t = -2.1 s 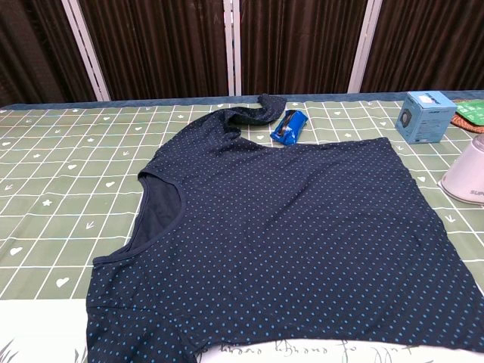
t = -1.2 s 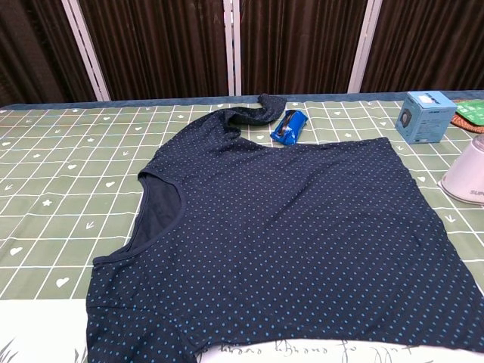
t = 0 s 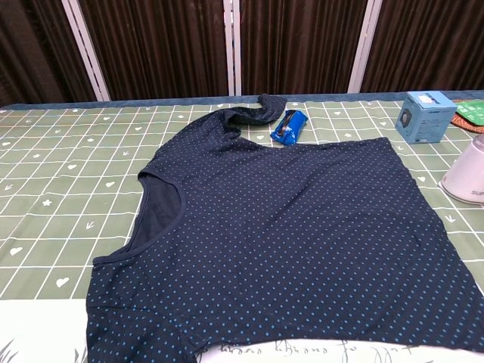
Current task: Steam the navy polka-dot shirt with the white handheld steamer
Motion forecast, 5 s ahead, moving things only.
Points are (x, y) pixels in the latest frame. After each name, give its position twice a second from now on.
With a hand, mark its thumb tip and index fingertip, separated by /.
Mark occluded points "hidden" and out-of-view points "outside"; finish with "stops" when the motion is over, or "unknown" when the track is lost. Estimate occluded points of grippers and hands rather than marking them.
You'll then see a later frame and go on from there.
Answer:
white handheld steamer: (478, 170) (476, 167) (471, 147) (436, 130) (362, 180) (319, 236) (320, 248) (343, 236) (379, 217) (362, 228) (335, 259)
five-fingered robot hand: outside outside outside (457, 125)/(434, 98) (401, 167)/(369, 143) (361, 217)/(321, 197) (360, 231)/(322, 212) (376, 224)/(344, 205) (411, 211)/(382, 190) (397, 221)/(367, 199) (377, 245)/(341, 224)

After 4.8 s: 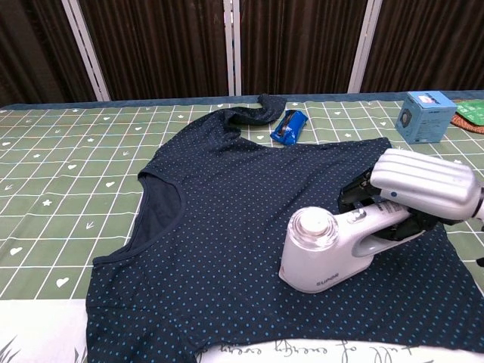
white handheld steamer: (339, 246) (328, 278) (374, 245) (392, 226) (339, 265) (335, 278) (387, 253) (415, 222) (442, 149) (464, 141) (473, 155)
five-fingered robot hand: (380, 236)/(346, 214) (372, 258)/(333, 239) (409, 233)/(376, 213) (423, 221)/(393, 199) (383, 250)/(346, 231) (379, 259)/(340, 240) (431, 246)/(399, 222) (451, 213)/(420, 189) (475, 148)/(462, 124) outside outside

